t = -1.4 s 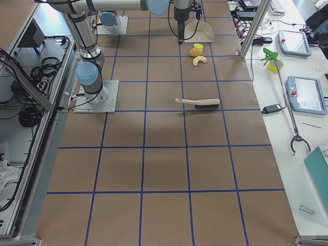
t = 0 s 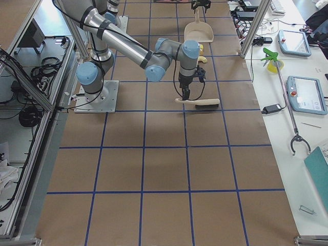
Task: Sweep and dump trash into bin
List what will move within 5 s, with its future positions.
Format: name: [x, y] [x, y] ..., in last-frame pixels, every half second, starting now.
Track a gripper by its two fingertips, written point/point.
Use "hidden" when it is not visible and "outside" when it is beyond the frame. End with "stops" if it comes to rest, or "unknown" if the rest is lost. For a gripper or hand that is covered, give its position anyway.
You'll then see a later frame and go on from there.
beige hand brush with dark bristles: [200, 103] [200, 103] [200, 103] [200, 103] [200, 102] [201, 93] [202, 85] [200, 74] [195, 63] [194, 59] [193, 54]
robot's left gripper: [205, 15]/[195, 15] [203, 17]/[193, 17] [200, 19]/[192, 19] stops
robot's right gripper: [182, 88]/[184, 100] [184, 96]/[186, 107] [183, 98]/[185, 109] [184, 100]/[185, 108] [185, 102]/[186, 106] [188, 100]/[189, 103] [189, 86]/[189, 89] [185, 69]/[185, 72] [181, 59]/[180, 62] [178, 58]/[178, 61] [179, 52]/[178, 54]

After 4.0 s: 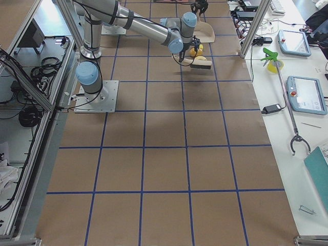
beige hand brush with dark bristles: [195, 63] [194, 59] [193, 54] [193, 48] [192, 42] [192, 36] [193, 35] [195, 41] [196, 47] [198, 62] [200, 86]
beige dustpan: [200, 31] [200, 31] [200, 31] [200, 31] [200, 31] [200, 31] [200, 30] [202, 26] [204, 21] [205, 19] hidden
yellow sponge piece: [198, 47] [198, 46] [197, 45] [198, 40] [198, 35] [198, 30] [199, 27] [201, 24] [202, 20] [203, 18] hidden
orange-yellow food lump: [196, 52] [195, 50] [195, 49] [194, 43] [193, 36] [192, 31] [194, 28] [195, 25] [197, 22] [198, 20] hidden
pale curved bread piece: [200, 59] [200, 57] [201, 54] [200, 48] [200, 41] [200, 36] [201, 33] [203, 29] [205, 25] [206, 23] hidden
robot's left gripper: [199, 19]/[195, 19] [199, 19]/[195, 19] [199, 19]/[195, 19] [199, 19]/[195, 19] [199, 19]/[195, 19] [199, 19]/[195, 19] [199, 19]/[195, 19] [199, 19]/[195, 19] [199, 18]/[196, 18] [197, 4]/[194, 4] outside
robot's right gripper: [181, 59]/[180, 62] [178, 58]/[178, 61] [179, 52]/[178, 54] [178, 43]/[177, 46] [178, 36]/[177, 38] [177, 29]/[176, 31] [177, 26]/[176, 29] [179, 25]/[178, 27] [181, 35]/[180, 37] [184, 57]/[183, 60] [184, 83]/[184, 86]

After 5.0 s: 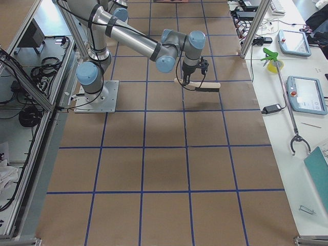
beige hand brush with dark bristles: [200, 86] [201, 94] [201, 102] stops
robot's right gripper: [184, 81]/[184, 85] [185, 95]/[185, 98] [185, 100]/[186, 103] [185, 101]/[185, 104] [186, 100]/[186, 106] [186, 89]/[187, 101] [183, 62]/[183, 74] [181, 46]/[182, 56] [179, 42]/[180, 52] [177, 36]/[179, 46] [177, 36]/[178, 46]

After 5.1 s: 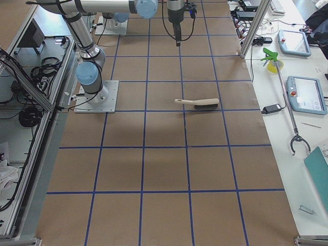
beige dustpan: hidden hidden hidden hidden hidden hidden hidden [199, 9] [198, 17] [198, 25] [197, 29]
robot's left gripper: outside outside outside outside outside outside outside [198, 1]/[194, 1] [197, 14]/[194, 14] [197, 19]/[193, 18] [200, 18]/[192, 17]

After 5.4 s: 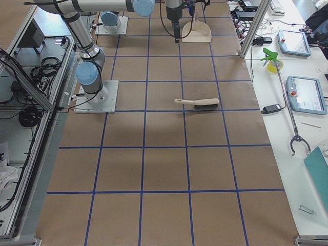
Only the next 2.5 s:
robot's left gripper: [203, 12]/[193, 12] outside outside outside outside outside

